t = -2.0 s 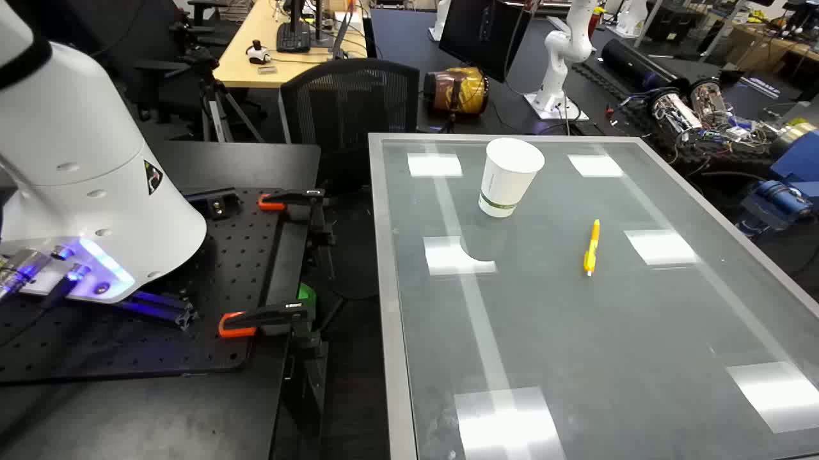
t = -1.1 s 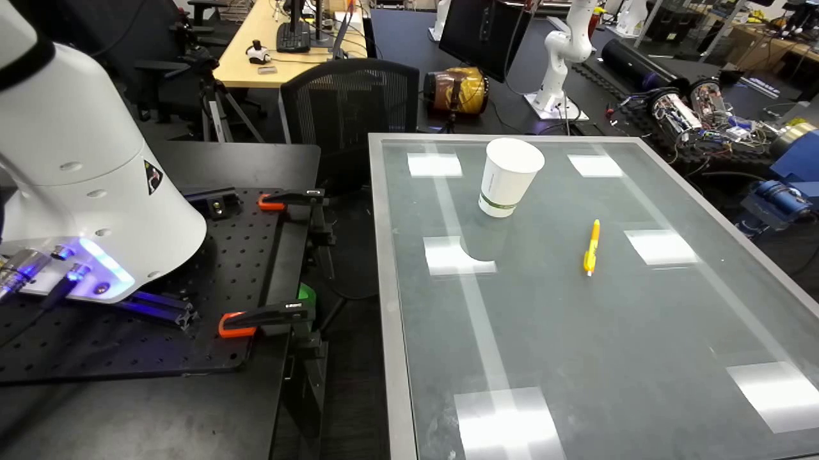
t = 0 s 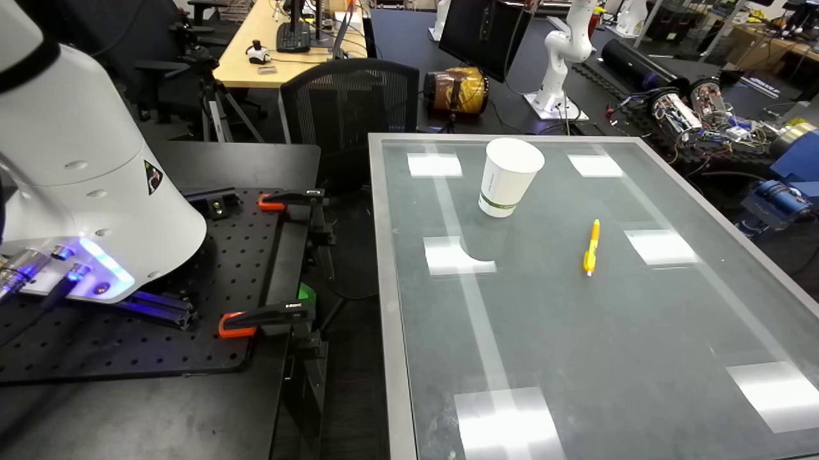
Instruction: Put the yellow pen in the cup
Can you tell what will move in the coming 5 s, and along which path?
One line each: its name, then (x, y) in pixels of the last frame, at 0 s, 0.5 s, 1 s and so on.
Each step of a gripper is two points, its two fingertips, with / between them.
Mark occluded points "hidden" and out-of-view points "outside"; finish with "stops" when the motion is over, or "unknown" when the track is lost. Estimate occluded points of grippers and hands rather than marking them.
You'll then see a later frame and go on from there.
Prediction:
gripper: outside outside (628, 69)/(543, 43) (617, 85)/(536, 57) (618, 106)/(540, 77) (635, 150)/(562, 125) (631, 184)/(563, 162) (612, 214)/(552, 190) (612, 223)/(553, 199) (627, 225)/(566, 207) (621, 233)/(562, 218)

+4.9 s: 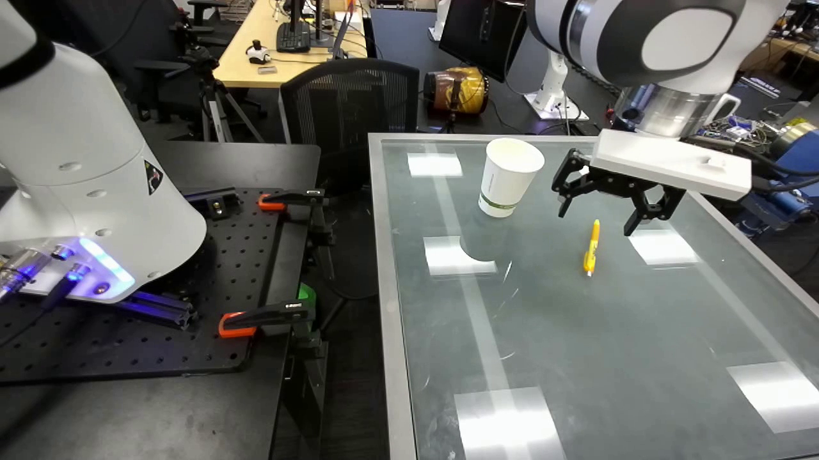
yellow pen: (592, 248) (592, 248) (592, 248) (599, 250) (608, 253) (619, 245) (618, 222) (611, 191) (604, 166) (594, 149) (564, 150)
gripper: (624, 231)/(565, 215) (620, 241)/(563, 225) (631, 250)/(575, 235) (622, 251)/(591, 243) (612, 247)/(605, 245) (623, 238)/(615, 236) (622, 218)/(614, 216) (614, 190)/(606, 187) (607, 167)/(599, 164) (601, 151)/(593, 149) (568, 153)/(560, 151)

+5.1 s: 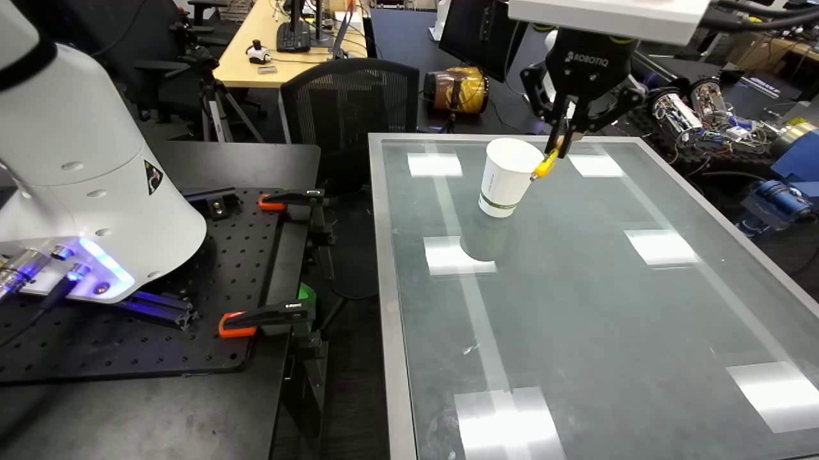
yellow pen: (554, 151) (570, 142) (585, 133) (593, 114) (588, 100) (570, 94) (555, 90) (544, 91) (537, 95) (529, 100) (523, 116)
gripper: (563, 154)/(554, 151) (568, 151)/(560, 149) (592, 135)/(583, 133) (601, 107)/(592, 107) (590, 90)/(582, 91) (573, 84)/(565, 84) (559, 80)/(552, 80) (547, 78)/(540, 78) (539, 81)/(532, 81) (531, 93)/(525, 93) (524, 110)/(518, 109)

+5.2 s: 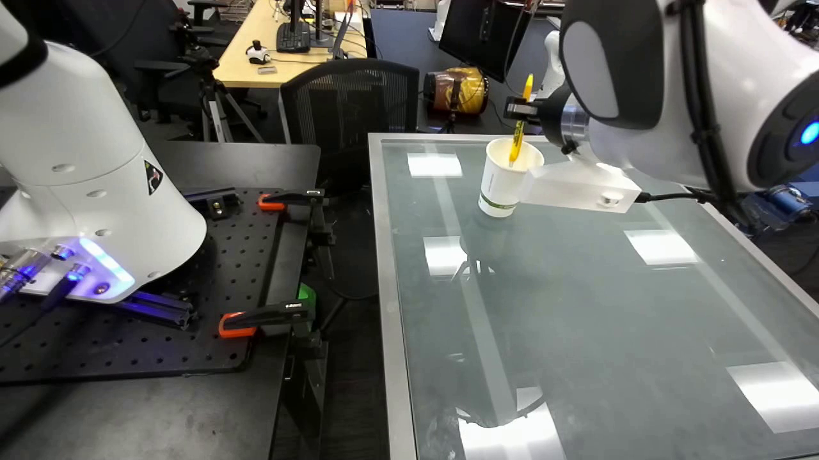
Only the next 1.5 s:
yellow pen: (521, 124) (511, 151) (504, 169) (504, 169)
gripper: (524, 116)/(518, 115) (540, 124)/(512, 123) (558, 122)/(505, 121) (569, 97)/(514, 100)

